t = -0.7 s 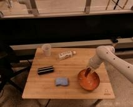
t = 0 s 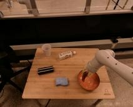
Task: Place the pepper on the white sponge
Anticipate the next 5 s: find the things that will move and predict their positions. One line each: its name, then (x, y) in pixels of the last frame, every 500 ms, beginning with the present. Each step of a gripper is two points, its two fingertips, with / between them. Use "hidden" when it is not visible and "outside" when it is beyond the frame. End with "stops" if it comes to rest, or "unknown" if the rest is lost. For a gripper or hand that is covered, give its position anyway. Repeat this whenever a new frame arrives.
dark red pepper: (85, 76) (79, 80) (74, 83) (68, 87) (65, 86) (61, 85) (58, 84) (57, 83) (56, 82) (57, 81) (59, 82)
robot's right gripper: (85, 75)/(84, 75) (80, 79)/(79, 79) (74, 83)/(74, 82) (69, 84)/(69, 84) (66, 83)/(65, 82) (63, 82)/(62, 82) (60, 81)/(60, 80) (59, 80)/(58, 80) (57, 79)/(57, 79) (60, 78)/(59, 78) (60, 80)/(60, 79)

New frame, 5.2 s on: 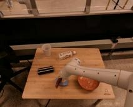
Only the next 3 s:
dark red pepper: (59, 83) (59, 83) (61, 85) (65, 88) (66, 88) (67, 88) (67, 88)
pale blue sponge: (62, 82) (62, 82) (63, 82) (66, 84) (67, 84) (68, 84) (69, 84)
robot's right gripper: (60, 80)/(60, 79) (63, 83)/(56, 78) (66, 84)/(55, 76) (66, 84)/(55, 76) (67, 84)/(55, 76) (67, 83)/(56, 75) (69, 80)/(57, 72)

